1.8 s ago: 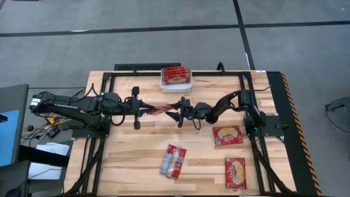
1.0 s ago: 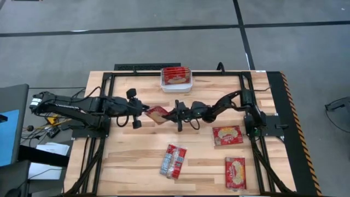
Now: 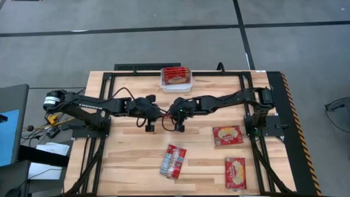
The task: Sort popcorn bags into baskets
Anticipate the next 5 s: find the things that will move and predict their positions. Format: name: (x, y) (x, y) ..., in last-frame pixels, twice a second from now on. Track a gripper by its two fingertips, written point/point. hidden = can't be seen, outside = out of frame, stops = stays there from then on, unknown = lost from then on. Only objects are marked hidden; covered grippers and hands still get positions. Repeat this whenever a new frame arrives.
red popcorn bag: (163, 116) (165, 114) (174, 94) (175, 86) (175, 80) stops
robot's left gripper: (163, 114)/(163, 116) (164, 110)/(164, 110) (166, 93)/(166, 93) (170, 81)/(170, 81) (172, 77)/(172, 77) (171, 79)/(171, 79) (171, 78)/(171, 78) (169, 76)/(170, 79) (168, 72)/(169, 76) (164, 101)/(163, 105) (171, 109)/(171, 113)
robot's right gripper: (171, 119)/(171, 118) (172, 119)/(172, 116) (185, 101)/(190, 94) (193, 103)/(198, 97) (194, 103)/(198, 97) (194, 103)/(198, 97) (194, 103)/(198, 97) (194, 103)/(198, 97) (195, 106)/(199, 100) (196, 135)/(198, 129) (218, 138)/(221, 134)

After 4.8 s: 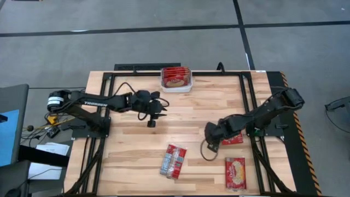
red popcorn bag: (227, 135) (228, 135) (227, 135) (209, 127) (199, 122) (196, 124) (190, 125) (190, 126) (189, 126) (194, 121) (197, 122)
robot's left gripper: (167, 111)/(167, 114) (171, 106)/(171, 112) (171, 104)/(172, 111) (170, 103)/(171, 110) (168, 105)/(169, 112) (167, 104)/(168, 111) (167, 104)/(168, 110) (164, 105)/(166, 111) stops
robot's right gripper: (211, 142)/(213, 136) (224, 145)/(227, 140) (225, 143)/(228, 137) (204, 132)/(205, 132) (193, 119)/(196, 117) (213, 124)/(217, 122) (188, 129)/(189, 127) (189, 116)/(190, 108) (192, 120)/(193, 116) (202, 108)/(202, 108) (203, 116)/(208, 112)

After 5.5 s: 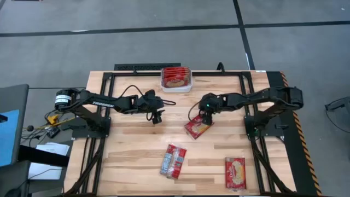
red popcorn bag: (199, 125) (196, 126) (192, 116) (185, 110) (181, 105) (177, 88) (176, 82) stops
robot's left gripper: (164, 103)/(165, 110) (164, 103)/(165, 110) (168, 105)/(169, 112) (173, 101)/(174, 108) (174, 102)/(175, 105) (171, 85)/(171, 85) (168, 79)/(168, 80) stops
robot's right gripper: (200, 116)/(202, 107) (202, 122)/(202, 117) (201, 109)/(202, 109) (197, 104)/(197, 104) (191, 103)/(192, 102) (195, 99)/(199, 95) (197, 94)/(203, 89) stops

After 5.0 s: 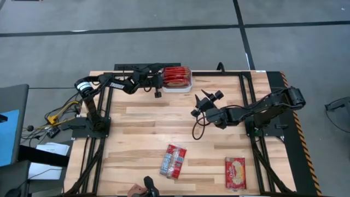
red popcorn bag with blue-labelled back: (173, 161) (173, 161) (173, 161) (173, 161) (173, 161) (173, 161) (173, 160) (172, 152) (173, 139) (174, 131) (175, 125)
robot's left gripper: (169, 81)/(169, 82) (168, 78)/(169, 80) (169, 76)/(170, 80) (165, 75)/(166, 79) (169, 102)/(168, 107) (163, 110)/(163, 115) (158, 111)/(158, 116) (158, 110)/(158, 115) (159, 114)/(158, 119) (162, 117)/(160, 126) (169, 120)/(167, 129)
robot's right gripper: (195, 95)/(202, 90) (195, 94)/(202, 89) (195, 94)/(202, 89) (194, 105)/(199, 99) (203, 138)/(205, 133) (189, 154)/(185, 145) (184, 162)/(178, 154) (185, 146)/(184, 146) (185, 138)/(185, 138) (186, 128)/(186, 127) (183, 125)/(183, 125)

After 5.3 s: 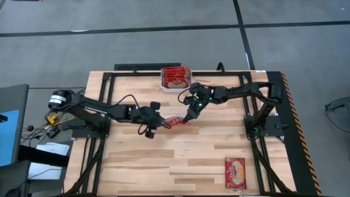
red popcorn bag with blue-labelled back: (176, 121) (175, 120) (174, 119) (171, 114) (169, 107) (168, 107) (168, 107) (168, 107) (168, 107) (170, 105) (171, 97)
robot's left gripper: (166, 120)/(165, 123) (165, 114)/(163, 124) (168, 117)/(168, 118) (164, 113)/(164, 113) (160, 108)/(160, 108) stops
robot's right gripper: (183, 122)/(183, 122) (182, 119)/(182, 119) (181, 122)/(181, 121) (189, 116)/(189, 115) (189, 116)/(189, 114) (187, 114)/(186, 111) (185, 106)/(185, 100) (181, 105)/(181, 103) (182, 106)/(183, 103) (178, 108)/(178, 99) (175, 107)/(175, 103)

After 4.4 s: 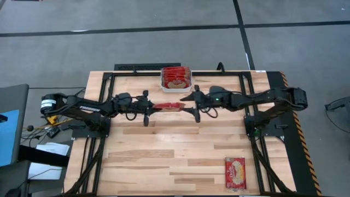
red popcorn bag with blue-labelled back: (170, 107) (171, 99) (172, 90) (173, 84) (173, 84) (175, 83) stops
robot's left gripper: (162, 108)/(162, 108) (163, 107)/(163, 107) (162, 105)/(162, 107) (154, 103)/(156, 108) stops
robot's right gripper: (180, 108)/(180, 99) (175, 108)/(175, 103) (176, 103)/(176, 102) (182, 82)/(182, 81) (179, 83)/(179, 83) (181, 78)/(181, 78) (181, 82)/(181, 82) (180, 81)/(181, 80) (180, 83)/(181, 81) (183, 79)/(185, 73) (198, 100)/(198, 97)

